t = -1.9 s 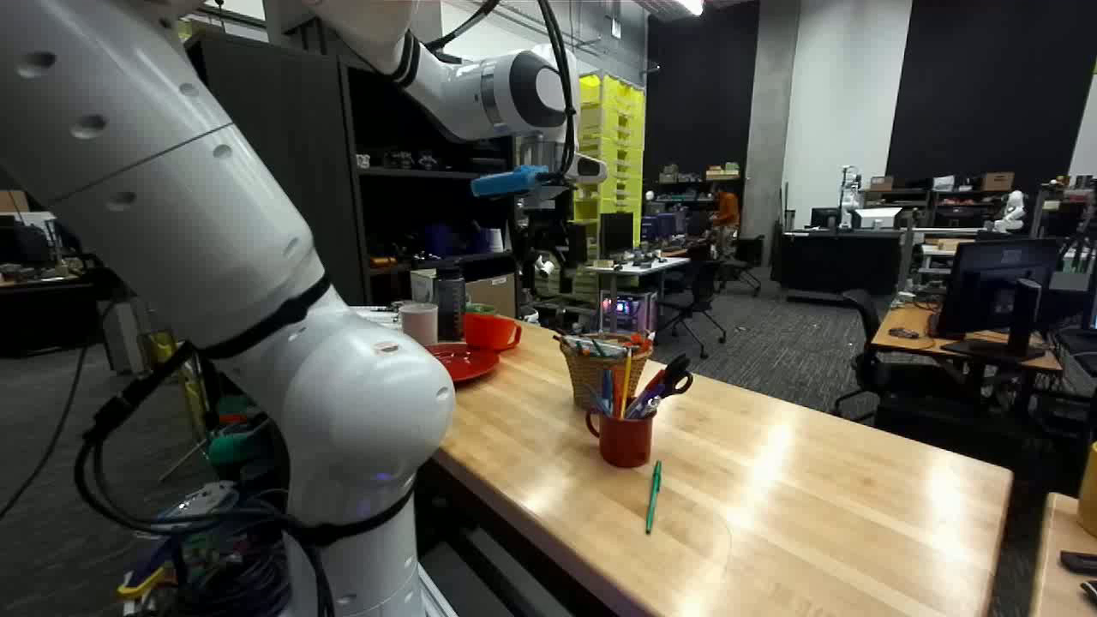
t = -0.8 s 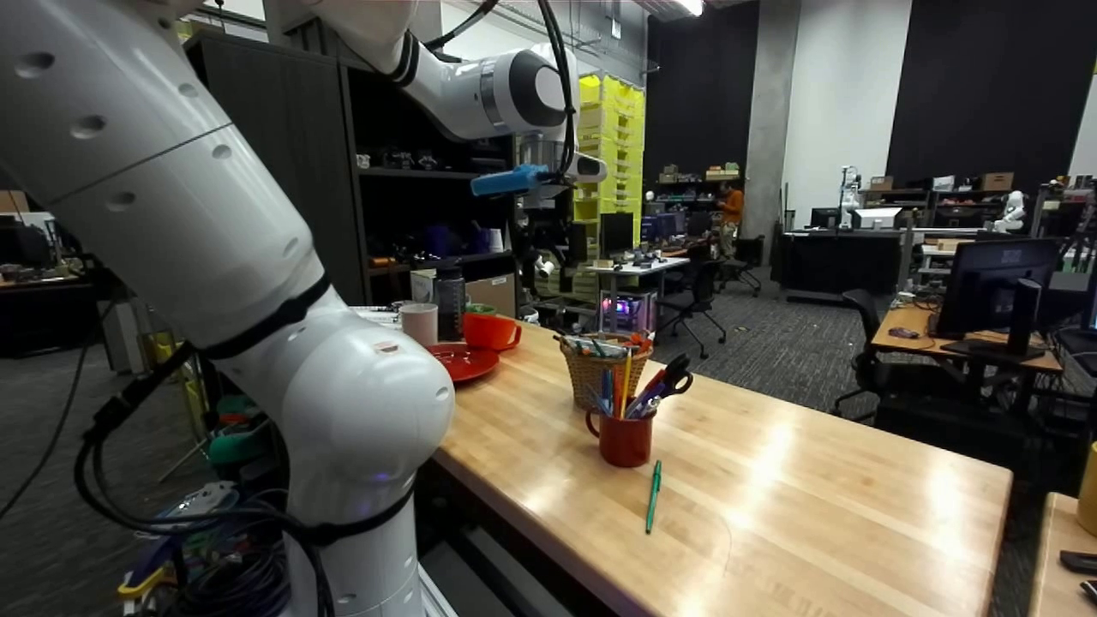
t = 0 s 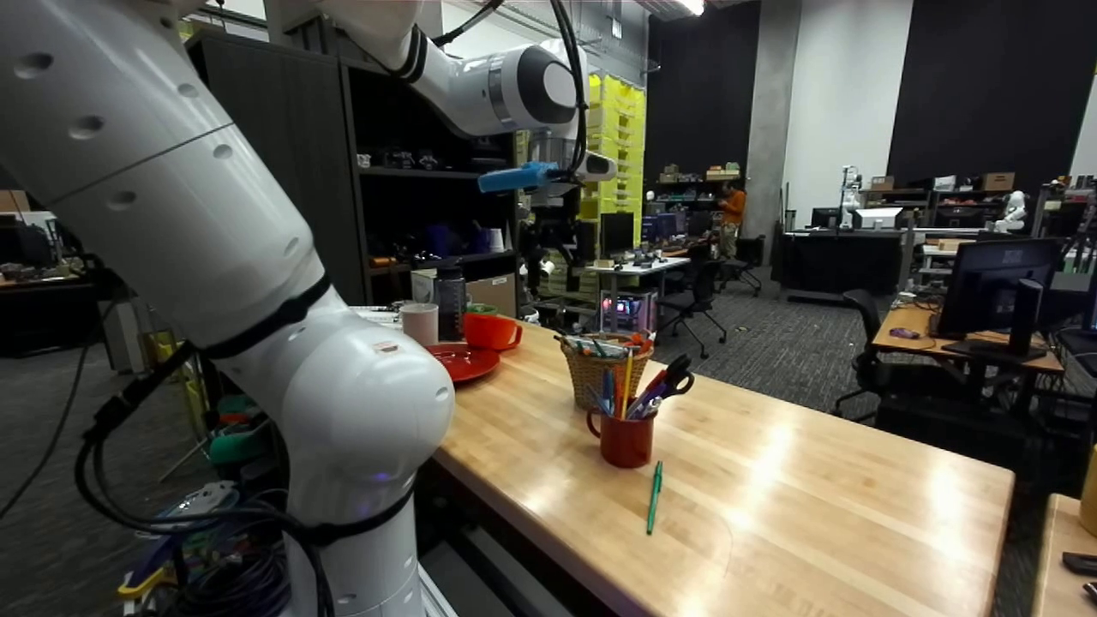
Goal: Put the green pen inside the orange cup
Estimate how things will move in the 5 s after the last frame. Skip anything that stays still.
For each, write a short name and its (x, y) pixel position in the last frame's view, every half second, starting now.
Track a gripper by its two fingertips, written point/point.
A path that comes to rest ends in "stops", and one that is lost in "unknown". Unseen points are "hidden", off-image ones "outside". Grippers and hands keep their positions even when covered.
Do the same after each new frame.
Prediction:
gripper: (572, 293)/(535, 288) (642, 281)/(593, 272) (687, 308)/(627, 296) (686, 315)/(627, 302) (701, 358)/(637, 341) (705, 417)/(638, 397) (700, 464)/(628, 444) (683, 495)/(611, 478) (669, 477)/(603, 461) (682, 463)/(619, 450) (685, 476)/(624, 462)

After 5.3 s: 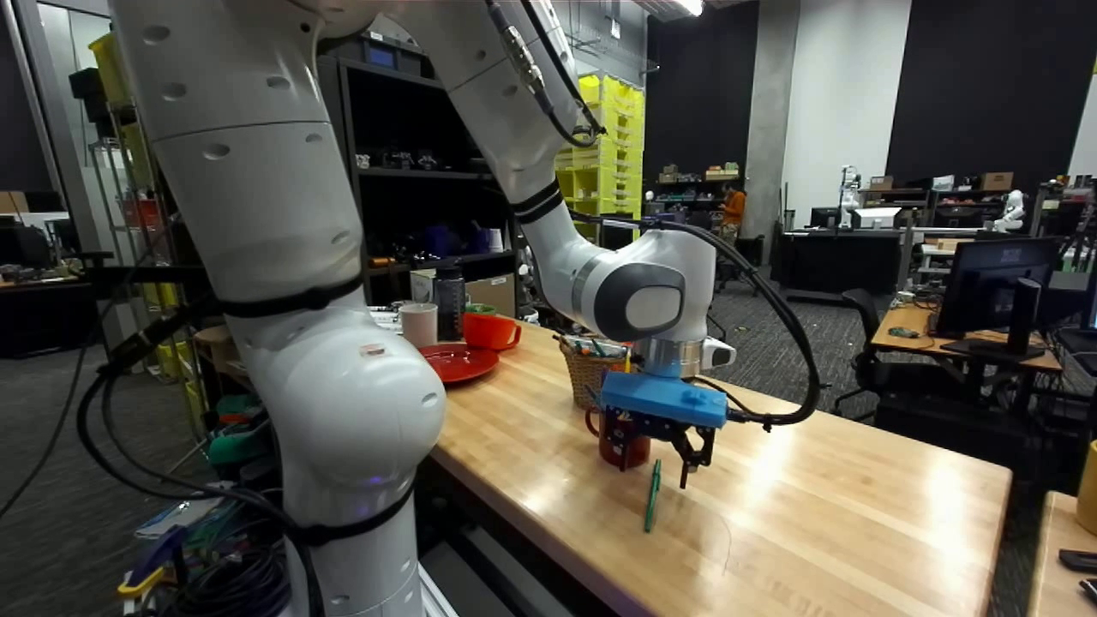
green pen: (653, 495) (649, 494) (666, 498) (688, 504) (709, 509) (723, 514) stops
gripper: (680, 485)/(625, 470) (661, 490)/(641, 484) (668, 496)/(660, 493) (704, 483)/(696, 480) (728, 498)/(719, 495) (747, 505)/(710, 491) (757, 480)/(687, 464) (754, 459)/(684, 446) (748, 470)/(680, 450) (751, 464)/(683, 439) (752, 476)/(684, 449)

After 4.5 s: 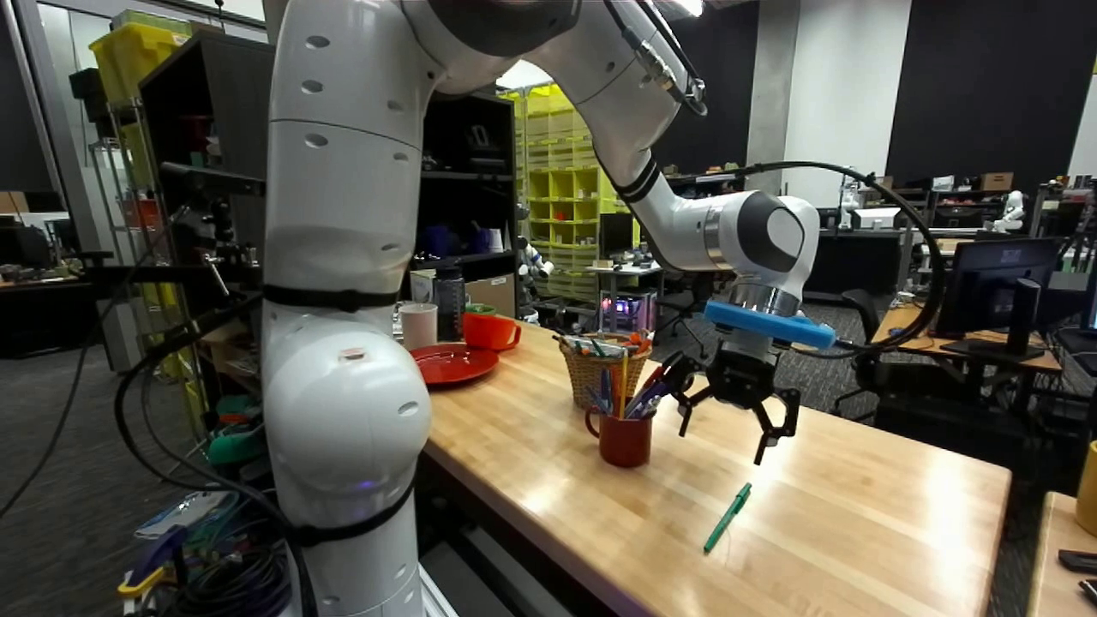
green pen: (729, 518) (729, 518) (729, 518) (729, 518) (729, 518) (735, 515) (743, 495) (732, 423) (689, 388) (643, 361) (602, 323)
gripper: (752, 465)/(683, 439) (753, 477)/(685, 450) (760, 489)/(693, 463) (779, 498)/(711, 475) (772, 509)/(721, 491) (756, 504)/(743, 499) (757, 483)/(749, 481) (750, 399)/(741, 398) (702, 349)/(694, 348) (652, 337)/(644, 336) (610, 271)/(602, 270)

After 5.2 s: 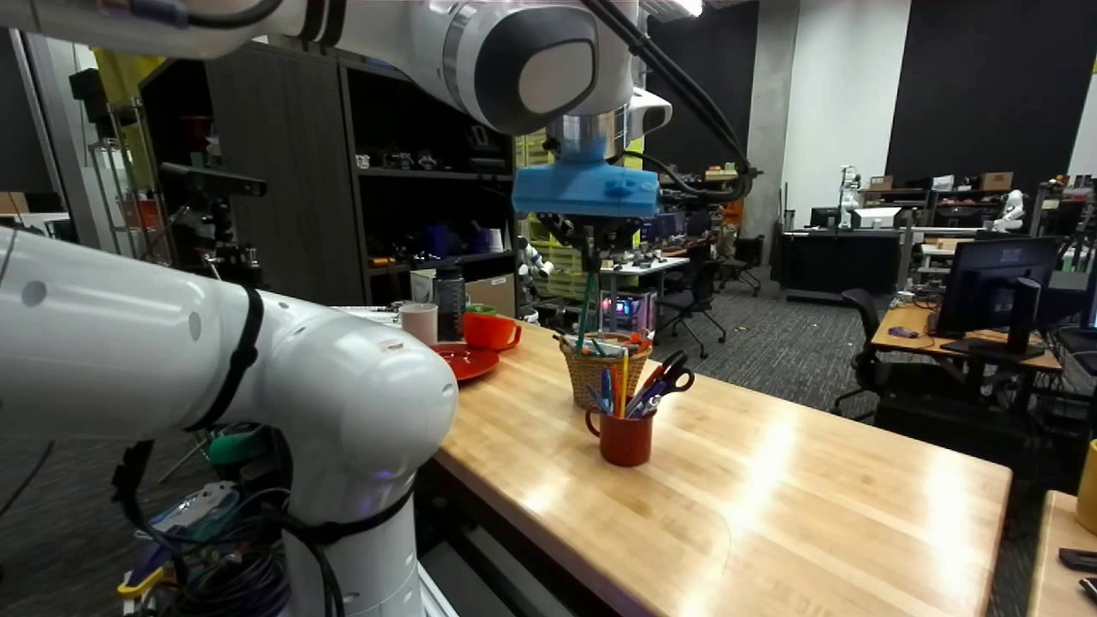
green pen: (586, 307) (593, 304) (602, 302) (621, 321) (634, 339) (636, 351) (636, 366) (634, 383) (630, 395) stops
gripper: (596, 272)/(589, 271) (595, 273)/(588, 272) (612, 256)/(605, 255) (629, 279)/(623, 278) (643, 301)/(637, 300) (643, 315)/(636, 314) (645, 333)/(639, 331) (648, 350)/(642, 348) (651, 355)/(642, 353) (660, 357)/(624, 347) (658, 339)/(605, 329)

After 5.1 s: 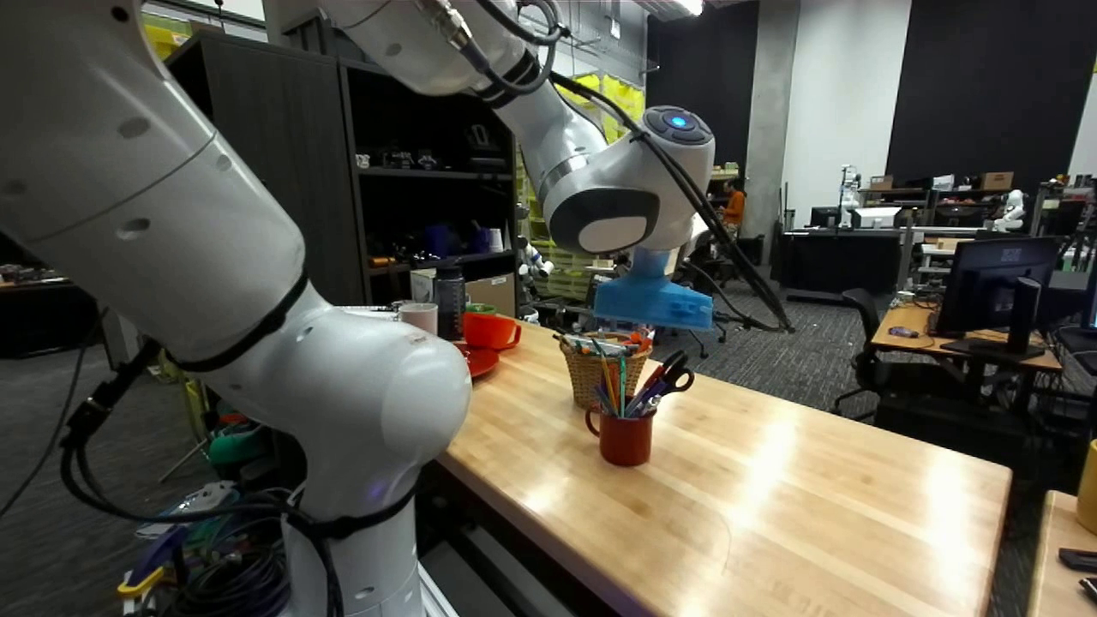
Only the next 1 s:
gripper: (658, 333)/(603, 325) (663, 328)/(606, 325) (663, 304)/(606, 304)

